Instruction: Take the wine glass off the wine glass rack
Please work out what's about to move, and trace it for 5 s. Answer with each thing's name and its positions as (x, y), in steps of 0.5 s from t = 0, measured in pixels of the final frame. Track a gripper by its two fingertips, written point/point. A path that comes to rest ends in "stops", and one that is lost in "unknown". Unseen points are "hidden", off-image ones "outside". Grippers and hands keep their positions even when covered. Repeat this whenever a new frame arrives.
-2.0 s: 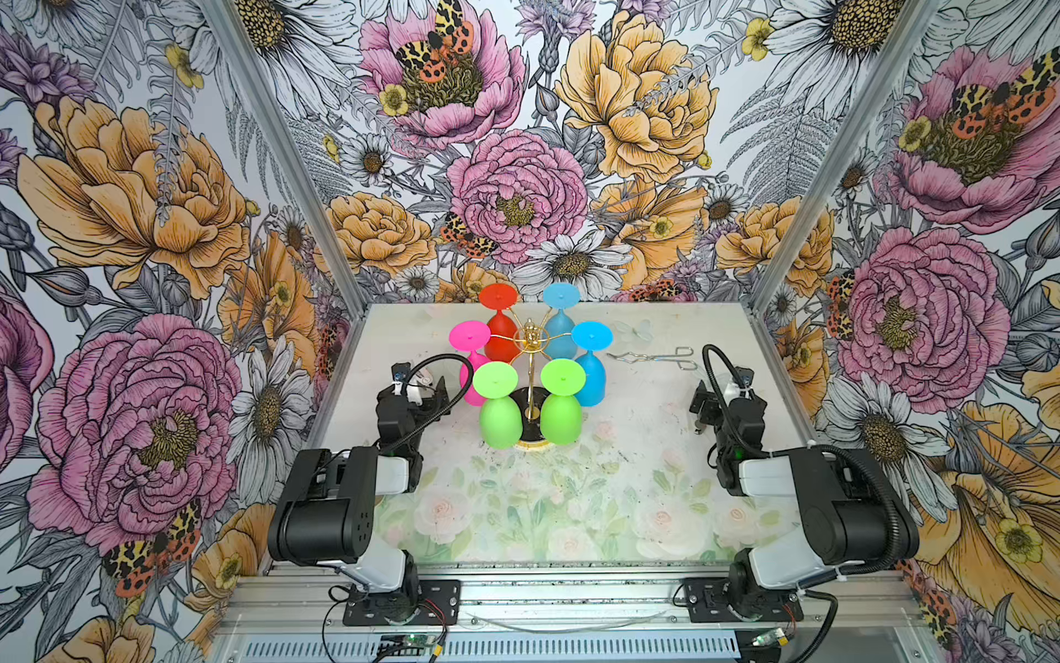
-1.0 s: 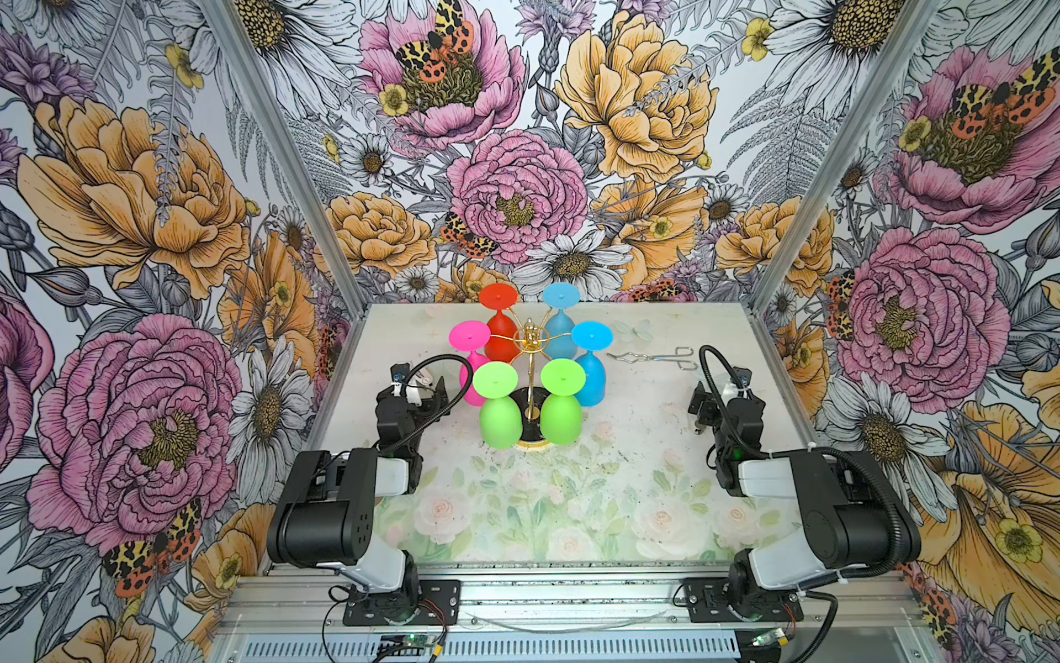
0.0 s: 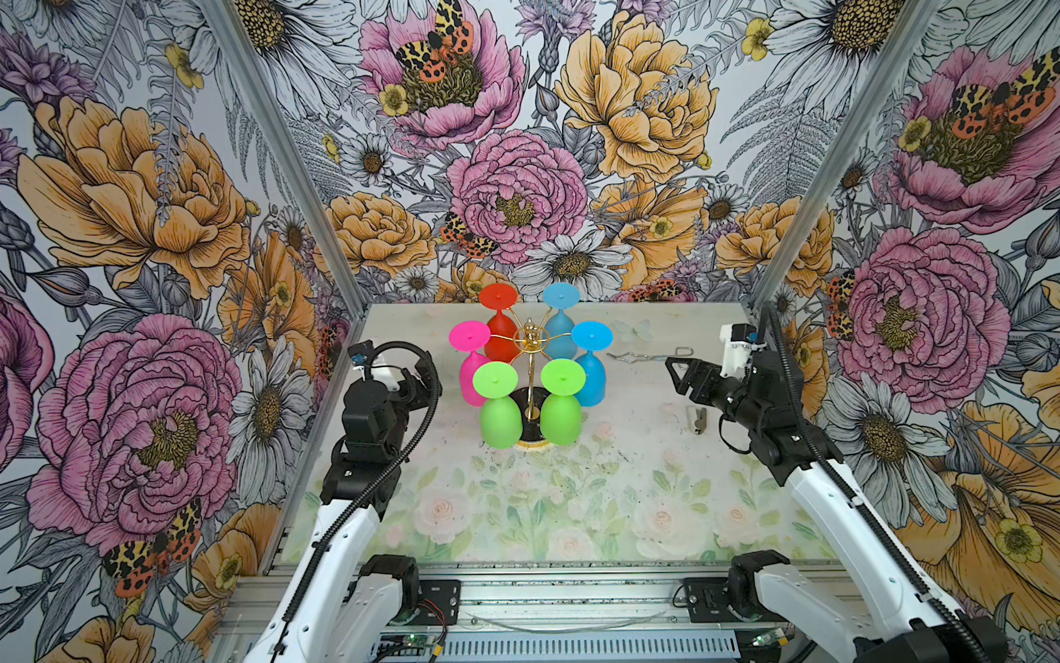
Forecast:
green plastic wine glass: (561, 404) (561, 404) (560, 403) (556, 399) (557, 399) (559, 398) (563, 394) (566, 391) (558, 380) (553, 374) (550, 373)
robot's left gripper: (382, 368)/(428, 355) (398, 377)/(446, 374) (401, 380)/(449, 380) stops
robot's right gripper: (667, 361)/(693, 368) (612, 372)/(628, 373) (581, 379)/(594, 381) (576, 370)/(586, 373) (567, 373)/(574, 375) (571, 370)/(575, 371) (576, 368)/(577, 368) (578, 367)/(578, 367) (573, 355)/(573, 355) (568, 346)/(568, 347) (566, 347)/(566, 347)

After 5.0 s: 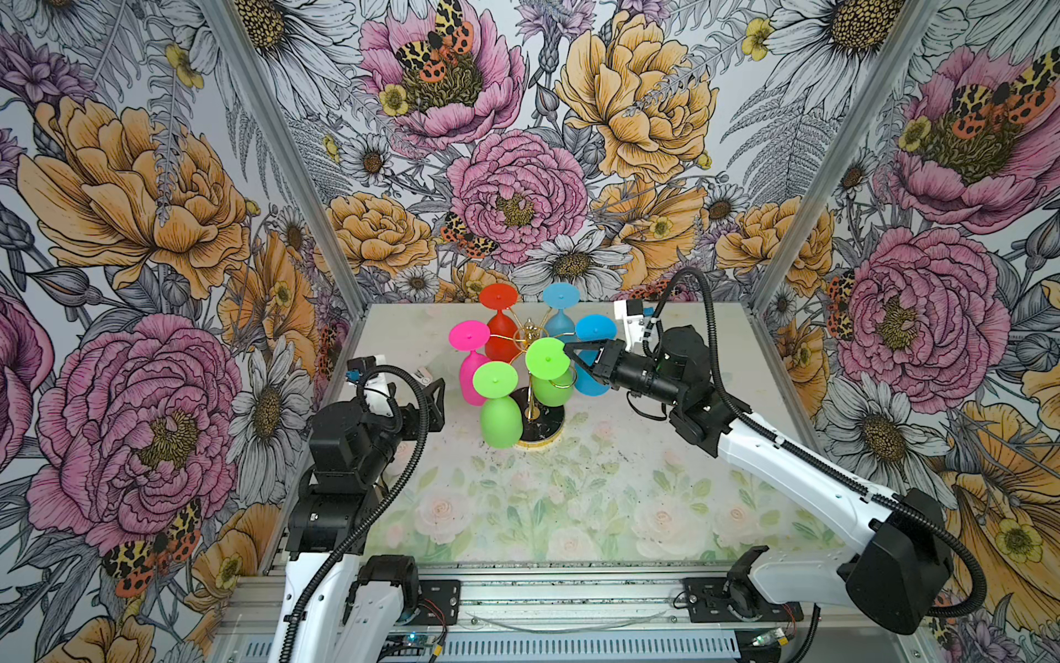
green plastic wine glass: (550, 373) (547, 388) (552, 401) (565, 414) (570, 431) (577, 438) (580, 439) (580, 439) (580, 441) (578, 448) (595, 465)
robot's left gripper: (395, 385)/(442, 382) (396, 386)/(442, 382) (402, 387)/(446, 384) (424, 398)/(463, 403) (481, 433)/(501, 438) (542, 442)/(553, 445) (555, 433)/(562, 437) (564, 438)/(566, 439) (565, 440)/(566, 440) (565, 447)/(566, 447) (591, 490)/(591, 492)
robot's right gripper: (566, 347)/(566, 347) (558, 362)/(558, 362) (562, 376)/(563, 376) (575, 395)/(575, 395) (583, 413)/(583, 412) (592, 418)/(592, 418) (592, 420)/(592, 420) (591, 419)/(591, 419) (591, 421)/(591, 421) (601, 418)/(608, 413) (623, 410)/(636, 410)

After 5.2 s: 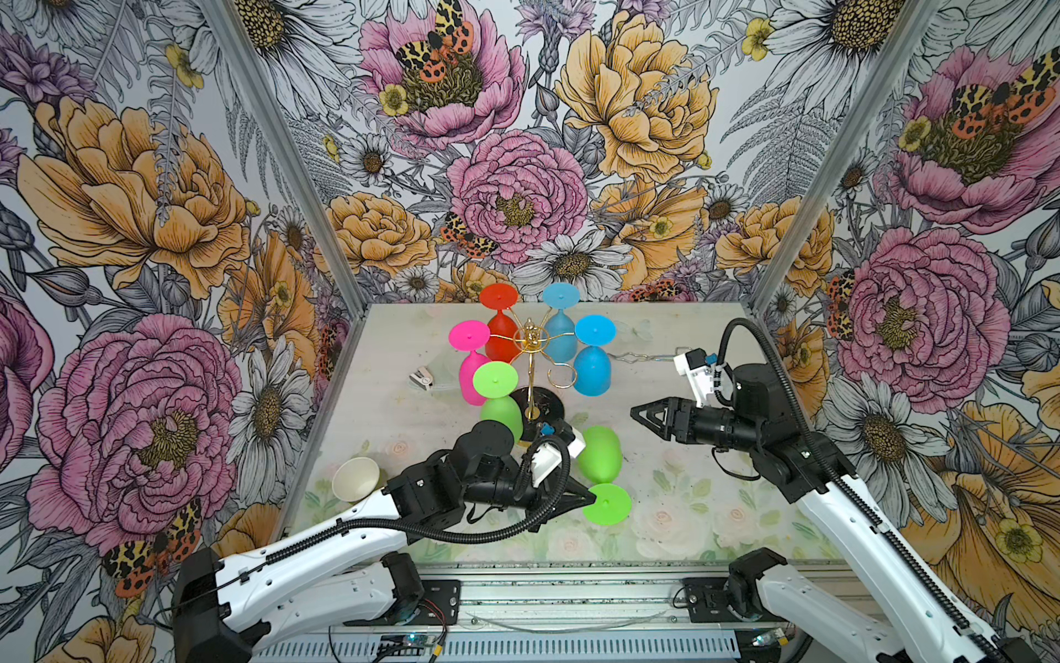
green plastic wine glass: (603, 472) (603, 466) (596, 457) (593, 450) (590, 443) (590, 443) (590, 444) (601, 447) (630, 438) (654, 407) (645, 377)
robot's left gripper: (593, 498)/(594, 499) (589, 517)/(589, 520) (578, 510)/(578, 512) (567, 494)/(567, 496) (558, 487)/(557, 488) (555, 482)/(554, 483) (554, 485)/(553, 487) (561, 488)/(547, 509) (557, 450)/(573, 496) (469, 414)/(511, 443) (405, 408)/(455, 413)
robot's right gripper: (632, 412)/(647, 414) (637, 407)/(655, 414) (631, 402)/(648, 410) (620, 405)/(635, 411) (613, 414)/(623, 417) (612, 420)/(618, 422) (616, 424)/(617, 424) (621, 429)/(622, 429) (663, 429)/(664, 429) (684, 390)/(685, 390) (666, 354)/(667, 354)

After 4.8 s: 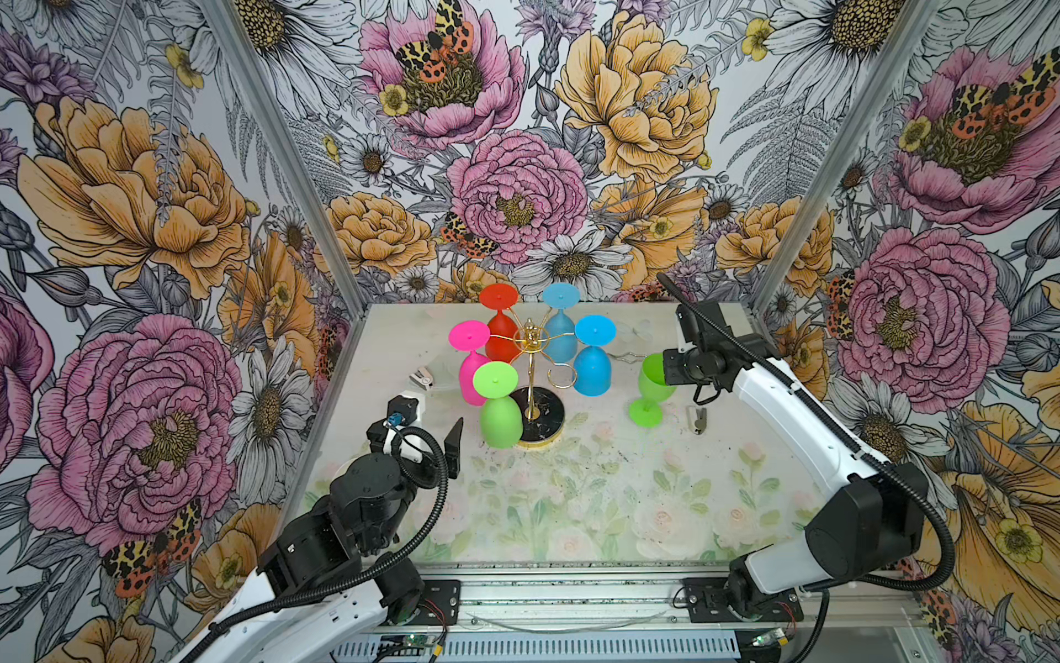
green plastic wine glass: (654, 386) (631, 363) (619, 358) stops
robot's left gripper: (412, 409)/(462, 421) (385, 409)/(434, 404) (379, 407)/(426, 397) stops
robot's right gripper: (677, 368)/(678, 368) (652, 345)/(653, 345) (640, 340)/(640, 340) (630, 341)/(631, 340) (623, 341)/(637, 339) (638, 313)/(665, 314) (625, 314)/(644, 319) (616, 320)/(628, 326) (609, 323)/(617, 328) (606, 323)/(611, 327) (606, 324)/(608, 324)

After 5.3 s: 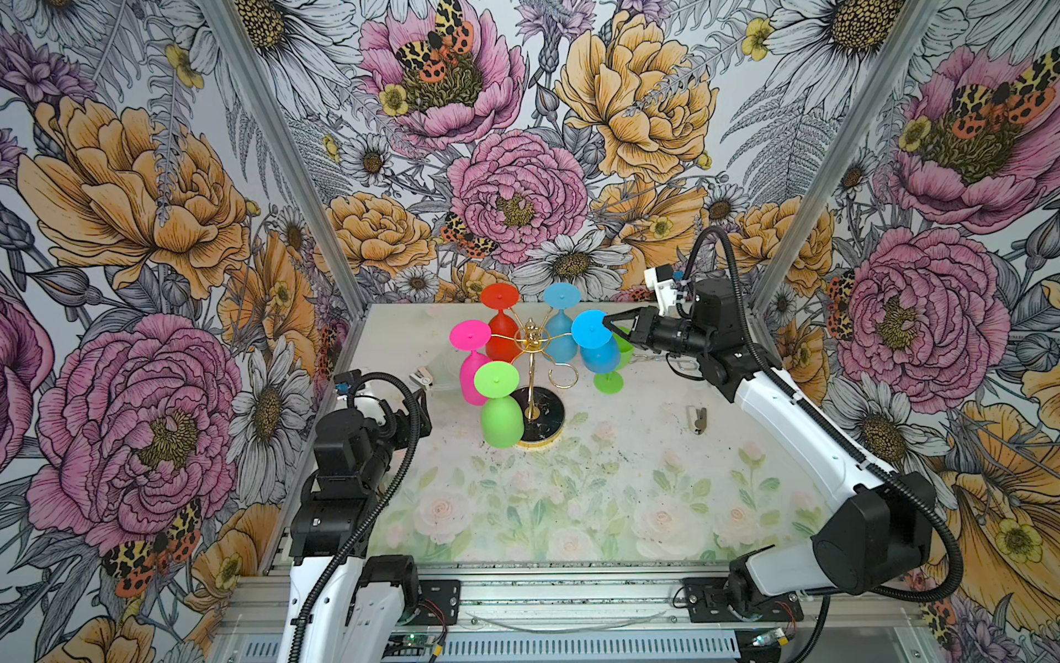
blue plastic wine glass: (596, 341) (591, 341) (585, 338) (580, 339) (575, 344) (579, 355) (593, 367) (591, 397) (586, 426) (579, 436) (578, 436)
robot's left gripper: (379, 404)/(422, 392) (379, 404)/(423, 392) (380, 405)/(424, 393) (379, 405)/(423, 393) (379, 405)/(422, 393) (380, 404)/(424, 392) (388, 400)/(431, 391) (437, 398)/(468, 405) (482, 432)/(496, 447) (535, 456)/(546, 468) (547, 443)/(556, 451)
robot's right gripper: (604, 321)/(605, 321) (598, 325)/(598, 326) (597, 321)/(598, 321) (591, 315)/(592, 315) (585, 320)/(585, 320) (587, 333)/(587, 334) (601, 347)/(602, 348) (610, 386)/(610, 386) (594, 416)/(595, 416) (585, 430)/(586, 430) (585, 432)/(585, 431)

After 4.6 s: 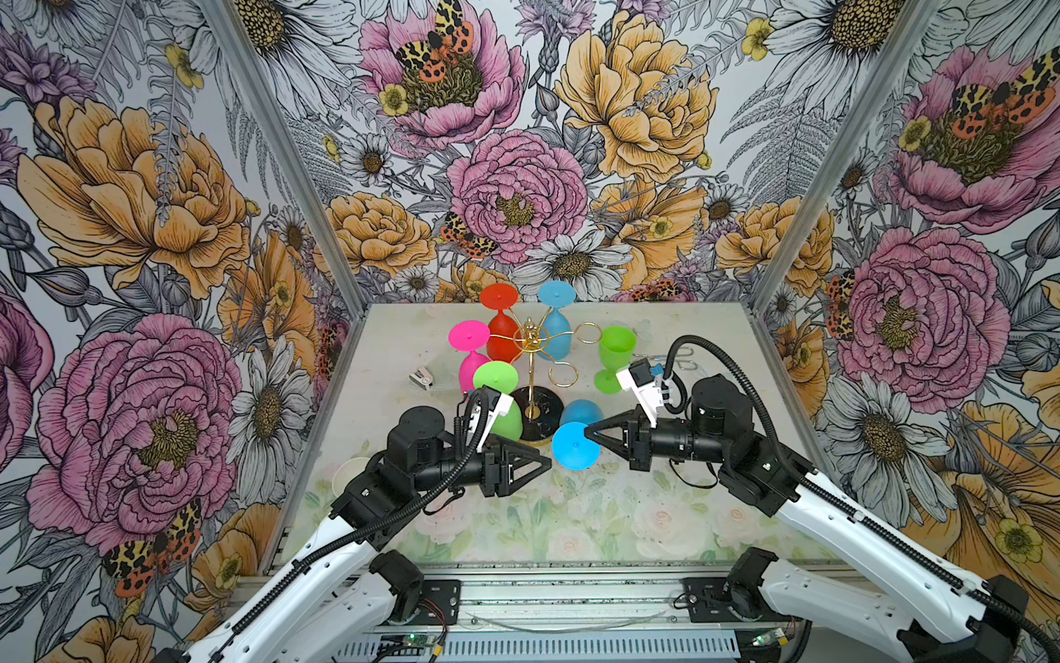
robot's left gripper: (539, 454)/(550, 464) (550, 444)/(559, 452) (561, 444)/(565, 447) (565, 447)/(566, 448) (572, 459)/(572, 460) (582, 498)/(582, 500) (580, 489)/(580, 492) (571, 478)/(571, 480) (563, 475)/(562, 477) (556, 473)/(556, 474) (558, 466)/(554, 476)
robot's right gripper: (586, 431)/(586, 430) (585, 432)/(585, 432) (585, 431)/(585, 430) (582, 431)/(586, 426) (624, 413)/(645, 401) (639, 392)/(666, 397) (626, 378)/(646, 383) (621, 387)/(636, 390) (610, 399)/(622, 400) (607, 404)/(613, 404) (610, 406)/(611, 406)

